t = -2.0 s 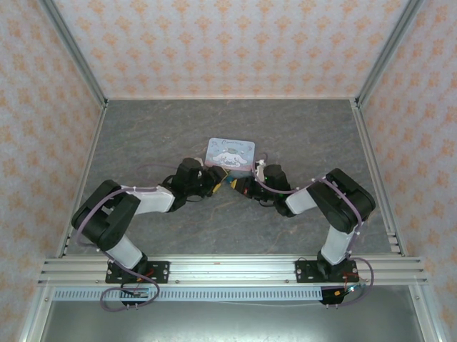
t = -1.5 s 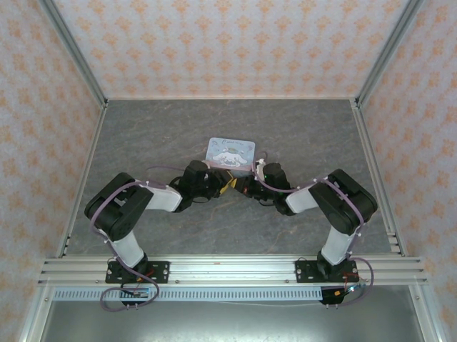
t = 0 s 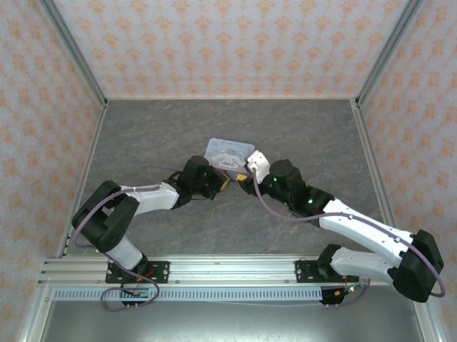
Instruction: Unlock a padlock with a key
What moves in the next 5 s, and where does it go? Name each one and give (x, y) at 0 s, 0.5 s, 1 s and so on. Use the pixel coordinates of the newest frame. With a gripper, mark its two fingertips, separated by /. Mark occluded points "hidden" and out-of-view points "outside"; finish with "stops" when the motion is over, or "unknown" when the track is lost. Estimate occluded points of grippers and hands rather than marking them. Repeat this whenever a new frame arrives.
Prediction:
robot's left gripper: (228, 180)/(228, 180) (229, 182)/(229, 182) (231, 184)/(231, 184) (231, 184)/(232, 184) (233, 183)/(233, 183) (232, 184)/(233, 183) (232, 183)/(233, 183) (230, 183)/(230, 183) (227, 186)/(232, 176) (202, 182)/(212, 167) (192, 167)/(207, 154)
robot's right gripper: (240, 176)/(249, 163) (245, 197)/(247, 178) (238, 196)/(241, 181) (237, 196)/(239, 186) (234, 191)/(235, 184) (234, 186)/(234, 186) (234, 185)/(234, 185) (231, 185)/(231, 185) (234, 186)/(234, 186) (236, 186)/(236, 186) (235, 187)/(243, 185)

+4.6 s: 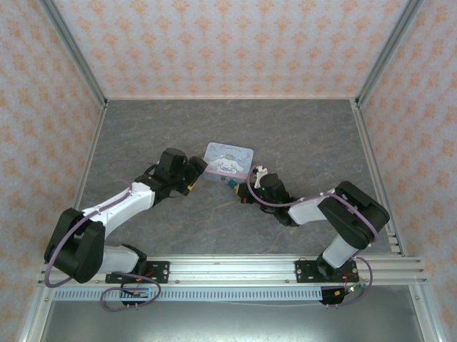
light blue cartoon tin box: (228, 162) (227, 161) (223, 161) (217, 162) stops
small teal padlock: (231, 182) (228, 184) (225, 185) (224, 185) (223, 186) (222, 186) (221, 186) (219, 185) (220, 186) (221, 185) (227, 179)
robot's left gripper: (194, 181)/(205, 166) (193, 162)/(209, 151) (192, 171)/(208, 162) (187, 179)/(203, 169) (171, 178)/(191, 168) (161, 184)/(182, 174) stops
robot's right gripper: (237, 187)/(237, 187) (235, 184)/(244, 182) (233, 171)/(242, 169) (234, 173)/(248, 169) (222, 180)/(236, 175) (215, 180)/(227, 176) (216, 181)/(223, 179) (218, 183)/(223, 181) (221, 183)/(222, 183) (223, 180)/(223, 180) (231, 176)/(231, 176)

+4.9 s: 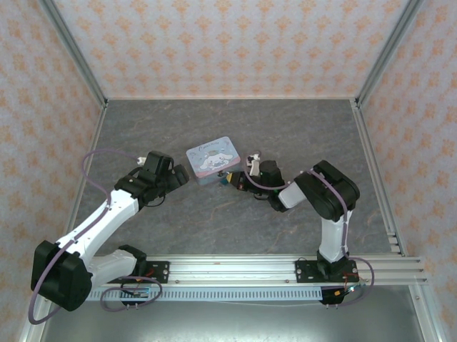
small teal padlock: (224, 180) (235, 178) (251, 201) (257, 216) stops
small silver key: (221, 185) (232, 184) (248, 207) (255, 223) stops
robot's left gripper: (159, 185)/(182, 175) (159, 184)/(182, 172) (158, 178)/(181, 167) (158, 178)/(182, 167) (157, 177)/(180, 166) (144, 162)/(166, 152) (130, 158)/(159, 153) (129, 163)/(156, 159) (128, 162)/(154, 157) (137, 156)/(162, 153) (137, 157)/(162, 154)
robot's right gripper: (227, 177)/(227, 177) (238, 175)/(238, 175) (252, 197)/(252, 197) (259, 215)/(259, 215) (257, 203)/(265, 201) (275, 172)/(300, 166) (304, 165)/(331, 163) (305, 164)/(330, 165) (304, 160)/(329, 160) (306, 160)/(331, 160) (300, 167)/(324, 165)

